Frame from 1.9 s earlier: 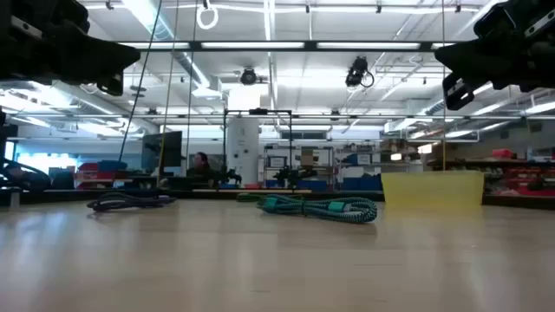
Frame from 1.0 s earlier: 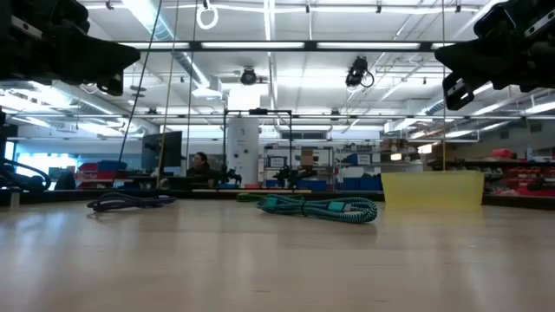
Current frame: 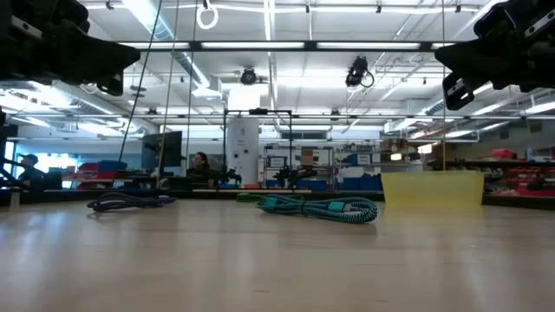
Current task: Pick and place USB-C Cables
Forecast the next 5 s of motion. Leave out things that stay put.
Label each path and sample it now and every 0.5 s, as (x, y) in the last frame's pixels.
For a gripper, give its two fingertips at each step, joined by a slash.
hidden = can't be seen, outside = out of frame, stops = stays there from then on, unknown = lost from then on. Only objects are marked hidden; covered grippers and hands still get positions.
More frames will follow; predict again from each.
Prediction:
purple coiled cable: (131, 202) (131, 202) (131, 202) (131, 202) (131, 202) (131, 202) (132, 202) (138, 201) (152, 194) (198, 162) (244, 129)
robot's left gripper: (140, 57)/(137, 55) (140, 54)/(137, 52) (140, 53)/(137, 49) (148, 95)/(149, 78) (132, 175)/(149, 169) (136, 198)/(155, 196) (153, 200)/(159, 199) (188, 160)/(188, 160) (151, 189)/(156, 189) (145, 208)/(148, 209) (193, 182)/(194, 182)
robot's right gripper: (436, 55)/(434, 57) (436, 55)/(434, 56) (433, 51)/(432, 53) (432, 45)/(431, 47) (432, 48)/(430, 50) (426, 55)/(424, 56) (426, 55)/(425, 56) (426, 55)/(425, 56) (426, 60)/(425, 62) (426, 64)/(425, 66) (426, 67)/(425, 68)

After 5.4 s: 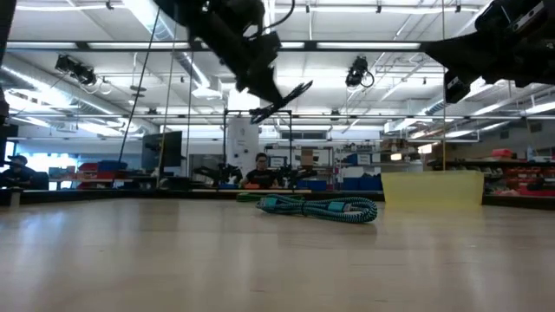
purple coiled cable: (281, 102) (333, 99) (369, 92) (373, 76) (380, 65) (387, 69) (395, 89) (408, 114) (429, 142) (450, 171) (434, 195)
robot's left gripper: (287, 104)/(287, 104) (353, 107)/(354, 107) (365, 105)/(365, 105) (382, 69)/(382, 68) (384, 67)/(384, 66) (393, 72)/(393, 71) (358, 114)/(358, 113) (285, 159)/(285, 159) (278, 161)/(278, 161) (273, 162)/(273, 162) (268, 163)/(267, 163)
robot's right gripper: (424, 51)/(423, 52) (422, 58)/(421, 59) (409, 89)/(409, 90) (406, 80)/(413, 88) (401, 55)/(407, 68) (387, 55)/(394, 66) (388, 77)/(389, 78) (397, 97)/(398, 96) (418, 131)/(419, 130) (431, 160)/(433, 158) (407, 144)/(421, 136)

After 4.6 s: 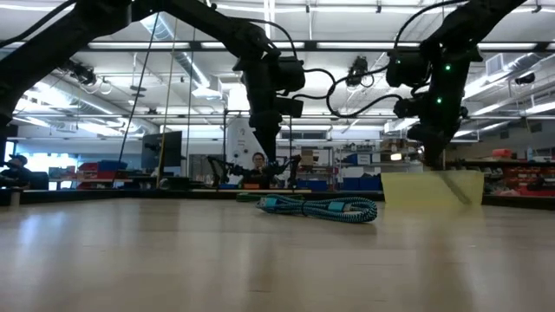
purple coiled cable: (448, 179) (430, 199) stops
green coiled cable: (269, 198) (269, 198) (269, 198) (269, 198) (269, 198) (265, 196) (260, 194) (286, 150) (312, 107) (339, 89) (369, 108)
robot's left gripper: (274, 162)/(274, 162) (262, 164)/(261, 164) (250, 168)/(245, 167) (265, 182)/(254, 183) (260, 191)/(253, 192) (252, 202)/(248, 202) (248, 192)/(248, 192) (304, 120)/(304, 120) (319, 94)/(318, 93) (320, 93)/(320, 93) (293, 118)/(293, 118)
robot's right gripper: (430, 163)/(435, 158) (390, 131)/(405, 127) (338, 62)/(347, 71) (338, 49)/(346, 59) (341, 42)/(350, 52) (341, 42)/(349, 52) (342, 42)/(349, 52) (354, 75)/(364, 79) (345, 61)/(352, 69) (326, 70)/(335, 76) (349, 96)/(350, 96)

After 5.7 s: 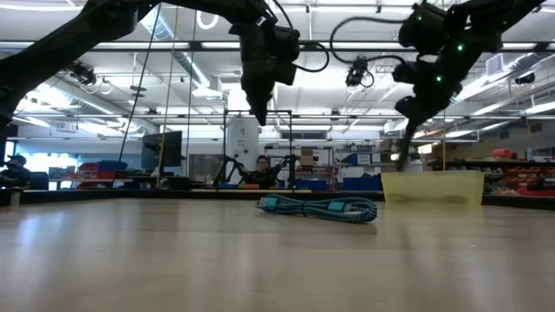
green coiled cable: (409, 136) (416, 148) (426, 177) (427, 194) stops
robot's left gripper: (263, 126)/(263, 124) (268, 125)/(268, 123) (268, 125)/(268, 122) (272, 124)/(272, 122) (288, 113)/(284, 109) (291, 96)/(283, 89) (274, 151)/(269, 147) (301, 150)/(298, 148) (331, 143)/(331, 140) (340, 140)/(343, 136) (338, 151)/(341, 148)
robot's right gripper: (410, 130)/(411, 129) (419, 134)/(421, 133) (418, 154)/(433, 147) (415, 155)/(433, 148) (383, 148)/(391, 152) (384, 135)/(382, 146) (412, 152)/(405, 167) (433, 149)/(423, 170) (488, 150)/(458, 169) (489, 163)/(455, 172) (524, 161)/(474, 172)

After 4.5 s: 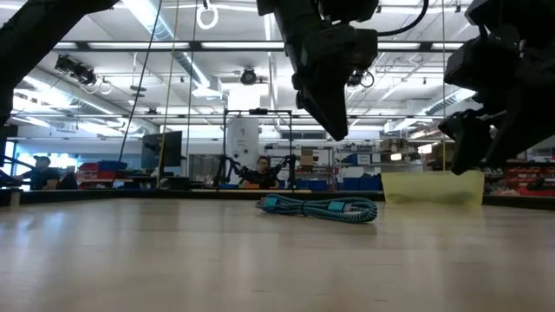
teal braided cable: (317, 209) (317, 209) (317, 209) (316, 207) (326, 203) (362, 164) (406, 88) (415, 65) (413, 57) (416, 41) (421, 35)
robot's left gripper: (340, 140)/(343, 136) (338, 151)/(341, 148) (310, 183)/(309, 185) (290, 214)/(285, 219) (313, 212)/(313, 213) (347, 180)/(348, 180) (407, 96)/(408, 96) (411, 83)/(412, 83) (409, 66)/(410, 66) (413, 48)/(414, 48) (428, 38)/(429, 37)
robot's right gripper: (489, 163)/(455, 172) (524, 161)/(474, 172) (549, 163)/(489, 174) (547, 162)/(490, 175) (493, 149)/(453, 159) (440, 89)/(411, 95) (438, 20)/(415, 37) (431, 5)/(416, 17) (429, 29)/(435, 28) (435, 17)/(438, 23) (422, 2)/(422, 10)

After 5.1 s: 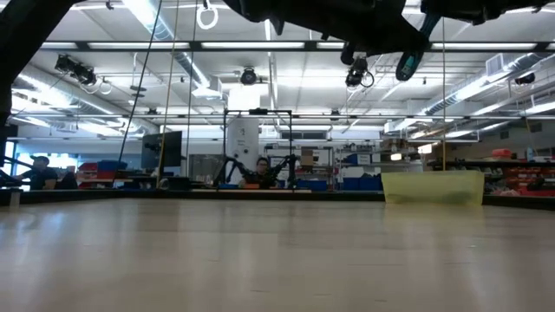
teal braided cable: (422, 35) (423, 57) (416, 86) (417, 122) (426, 149) (434, 164) (437, 185) stops
robot's left gripper: (428, 39)/(429, 38) (403, 83)/(408, 81) (338, 133)/(341, 134) (294, 143)/(295, 145) (295, 143)/(296, 145) (295, 138)/(297, 140) (300, 136)/(302, 138) (297, 137)/(298, 139) (282, 137)/(281, 140) (116, 132)/(109, 133) outside
robot's right gripper: (420, 7)/(420, 10) (414, 38)/(415, 37) (411, 64)/(412, 63) (401, 111)/(402, 110) (408, 133)/(409, 132) (415, 156)/(416, 156) (414, 171)/(420, 168) (411, 131)/(417, 134) (473, 91)/(455, 105) outside/(529, 109) outside/(530, 77)

